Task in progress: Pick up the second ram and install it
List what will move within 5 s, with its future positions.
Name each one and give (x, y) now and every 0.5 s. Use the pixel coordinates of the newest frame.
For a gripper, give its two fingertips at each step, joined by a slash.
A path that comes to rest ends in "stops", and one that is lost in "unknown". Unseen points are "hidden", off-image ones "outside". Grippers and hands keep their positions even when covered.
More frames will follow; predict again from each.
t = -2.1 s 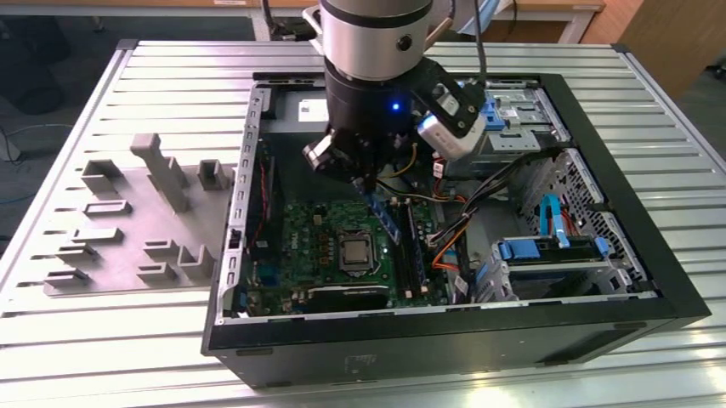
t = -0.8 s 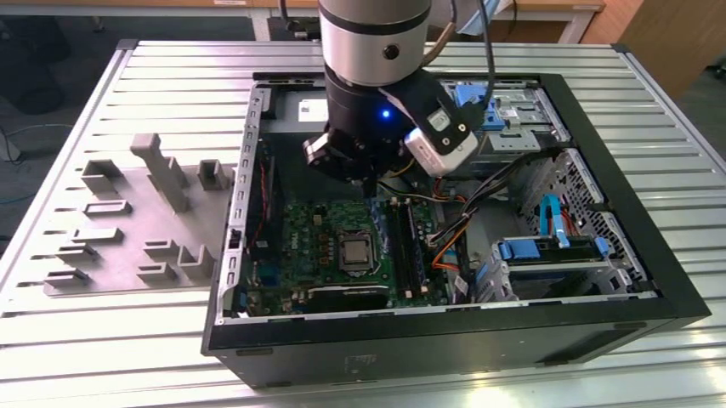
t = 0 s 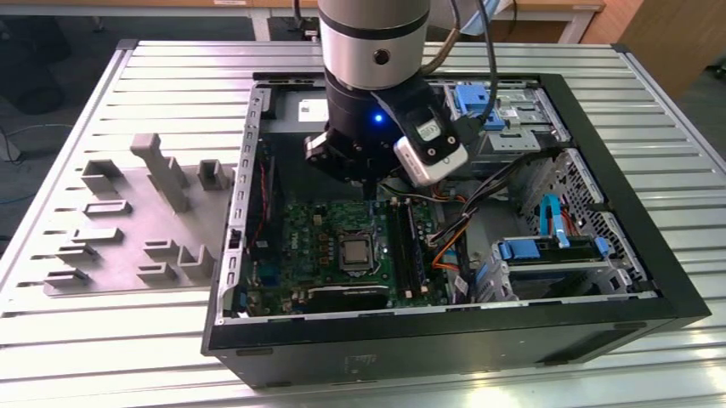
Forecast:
RAM stick: (375, 222) (376, 222) (384, 223) (396, 223) (405, 223) (408, 226) (408, 229) (406, 232) (406, 234) stops
gripper: (371, 208)/(370, 209) (371, 208)/(370, 209) (380, 208)/(379, 208) (393, 208)/(392, 208) (402, 208)/(401, 208) (406, 210)/(405, 211) (405, 215)/(404, 215) (404, 219)/(403, 219) (404, 222)/(402, 222) (403, 226)/(402, 226) (402, 229)/(401, 229)

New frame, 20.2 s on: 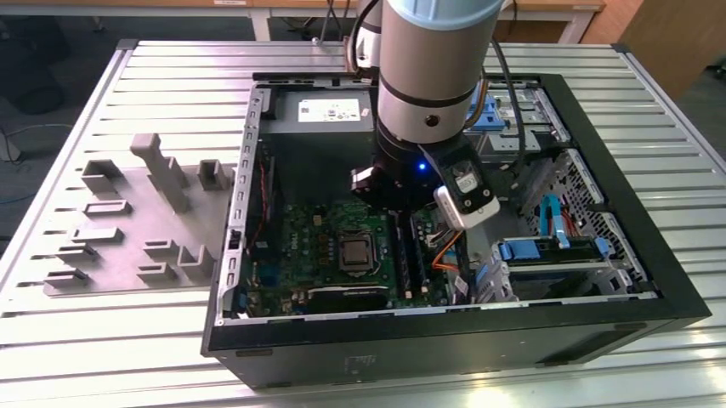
gripper: (404, 234)/(404, 234) (404, 234)/(404, 234) (404, 234)/(404, 234) (404, 230)/(403, 230) (402, 223)/(402, 223) stops

